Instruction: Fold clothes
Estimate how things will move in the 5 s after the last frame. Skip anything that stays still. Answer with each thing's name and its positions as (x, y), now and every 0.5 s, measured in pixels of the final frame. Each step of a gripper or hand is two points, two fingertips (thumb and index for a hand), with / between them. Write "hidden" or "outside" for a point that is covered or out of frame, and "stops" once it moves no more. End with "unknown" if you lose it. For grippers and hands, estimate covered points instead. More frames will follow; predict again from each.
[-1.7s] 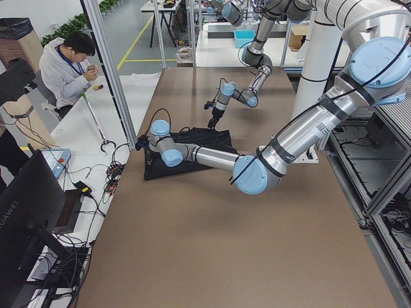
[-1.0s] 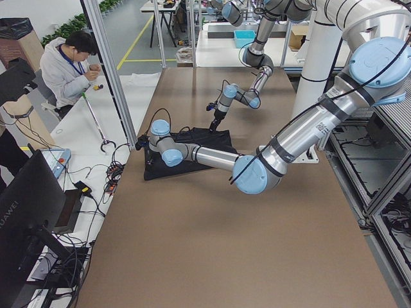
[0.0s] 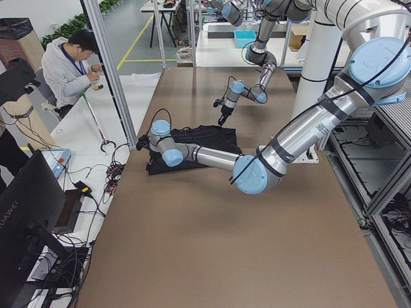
black t-shirt: (193, 150) (196, 148) (200, 146) (202, 145) stops
left gripper: (148, 169)/(149, 167) (148, 170)/(149, 167) (149, 171)/(148, 168) (149, 172)/(148, 168) (151, 173)/(149, 170) (152, 175)/(150, 171) (153, 175)/(151, 172) stops
right gripper: (218, 126)/(220, 126) (222, 126)/(224, 126) (225, 125)/(228, 126) (229, 125)/(232, 126) (235, 128)/(237, 129) (240, 131)/(243, 131) (243, 133)/(247, 134) stops
hand on the left: (96, 73)/(99, 76) (97, 72)/(100, 74) (98, 71)/(101, 73) (98, 70)/(101, 71) (96, 69)/(99, 68) (95, 68)/(98, 66) (99, 69)/(103, 70) (88, 76)/(91, 78) (86, 76)/(89, 78) (84, 77)/(87, 79) (82, 78)/(85, 80)
hand on the right: (99, 67)/(102, 70) (99, 68)/(102, 70) (98, 68)/(102, 70) (98, 68)/(101, 69) (97, 65)/(100, 65) (96, 63)/(99, 62) (99, 66)/(103, 67) (96, 65)/(94, 62) (97, 65)/(95, 62) stops

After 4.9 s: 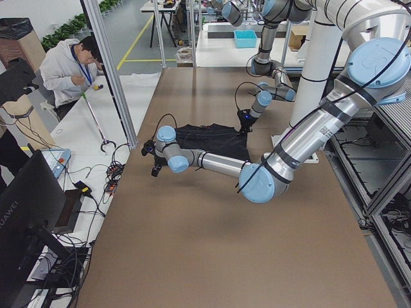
right gripper: (242, 134)/(245, 135) (242, 134)/(244, 135) (242, 134)/(244, 135) (245, 131)/(247, 132) (246, 128)/(248, 129) (243, 128)/(245, 129) (239, 128)/(243, 128) (230, 130)/(234, 131) (221, 133)/(225, 134) stops

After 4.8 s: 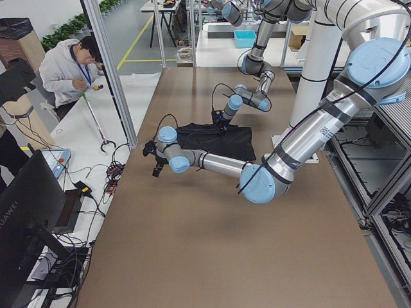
left gripper: (155, 178)/(153, 175) (155, 178)/(153, 174) (155, 177)/(153, 174) (156, 177)/(154, 174) (157, 176)/(155, 173) (158, 176)/(156, 173) (158, 175)/(156, 173) (158, 175)/(156, 173) (158, 174)/(156, 171) (165, 172)/(163, 170) (184, 171)/(182, 168)
right gripper: (220, 135)/(223, 135) (218, 131)/(221, 132) (217, 128)/(219, 129) (214, 126)/(217, 127) (208, 128)/(211, 129) (203, 130)/(206, 131) (198, 130)/(201, 130) (194, 127)/(197, 128) (193, 123)/(196, 124) (194, 120)/(197, 120) (194, 117)/(199, 117)
hand on the left: (83, 81)/(87, 84) (83, 81)/(86, 84) (83, 81)/(86, 83) (82, 80)/(85, 83) (82, 81)/(85, 83) (82, 81)/(85, 83) (84, 82)/(87, 84) (88, 82)/(91, 85) (92, 79)/(95, 81) (94, 77)/(97, 78) (95, 80)/(98, 81)
hand on the right: (100, 66)/(98, 63) (100, 66)/(98, 63) (100, 67)/(98, 63) (100, 67)/(98, 64) (100, 67)/(99, 64) (101, 67)/(99, 64) (101, 69)/(100, 67) (101, 73)/(102, 76) (99, 75)/(100, 78) (97, 76)/(99, 79) (98, 79)/(99, 82)

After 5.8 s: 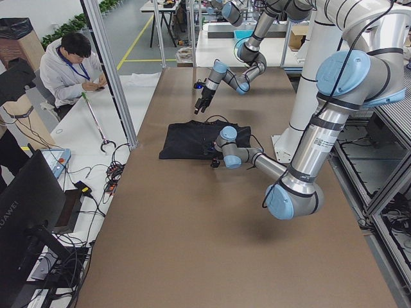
left gripper: (215, 168)/(212, 166) (213, 162)/(211, 160) (213, 161)/(212, 159) (213, 162)/(212, 161) (214, 166)/(214, 165) (224, 173)/(222, 170) (235, 176)/(231, 173) (245, 175)/(241, 171) (255, 174)/(251, 170) stops
right gripper: (195, 114)/(202, 112) (196, 114)/(203, 112) (196, 114)/(203, 112) (196, 115)/(204, 113) (198, 116)/(205, 114) (203, 121)/(209, 119) (206, 124)/(211, 122) stops

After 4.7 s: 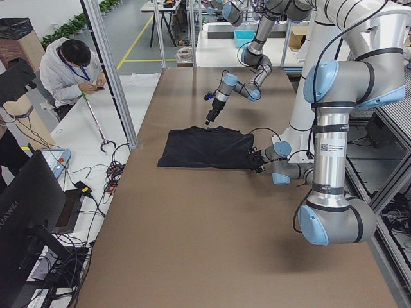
left gripper: (257, 173)/(254, 169) (256, 172)/(253, 169) (254, 171)/(252, 169) (253, 171)/(252, 168) (252, 170)/(251, 168) (252, 170)/(251, 168) (252, 169)/(251, 168) (252, 169)/(251, 168) (253, 166)/(252, 165) (253, 161)/(253, 159) (241, 149)/(241, 147)
right gripper: (206, 124)/(211, 123) (209, 124)/(215, 122) (213, 124)/(218, 122) (218, 125)/(223, 123) (236, 130)/(241, 129) (239, 132)/(243, 131) (240, 133)/(243, 133) (239, 134)/(241, 134) (240, 131)/(242, 131) (240, 126)/(242, 126) (234, 120)/(236, 121)

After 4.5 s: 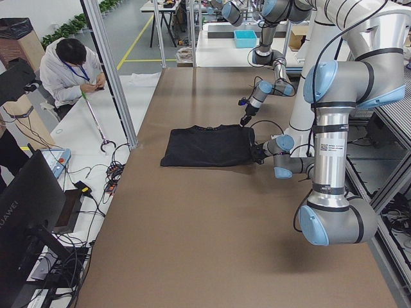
black t-shirt: (209, 146) (207, 146) (206, 146) (205, 145) (203, 145) (201, 145) (199, 147) stops
left gripper: (254, 162)/(254, 160) (242, 150)/(242, 148) (231, 137)/(230, 136) (217, 131)/(217, 129) (201, 135)/(201, 133) (188, 141)/(188, 139) (179, 150)/(178, 148) (178, 151)/(177, 149) (180, 149)/(178, 147) stops
right gripper: (241, 126)/(243, 126) (234, 121)/(236, 121) (228, 115)/(230, 116) (219, 113)/(221, 113) (206, 116)/(208, 116) (197, 120)/(198, 120) (192, 126)/(194, 126) (193, 126)/(196, 127) (197, 126)/(200, 126) (200, 125)/(203, 125) (201, 126)/(205, 126)
hand on the left: (94, 85)/(97, 88) (94, 85)/(97, 88) (94, 85)/(97, 88) (93, 86)/(96, 88) (91, 86)/(94, 89) (90, 85)/(92, 88) (89, 82)/(91, 84) (86, 83)/(89, 86) (83, 87)/(86, 89) (81, 90)/(83, 92) (80, 91)/(82, 94)
hand on the right: (98, 83)/(98, 86) (98, 83)/(98, 86) (98, 83)/(98, 86) (97, 83)/(97, 86) (97, 84)/(96, 87) (96, 81)/(94, 85) (93, 75)/(92, 79) (95, 71)/(95, 74) (98, 69)/(100, 71) (101, 67)/(103, 69) (102, 68)/(104, 70)

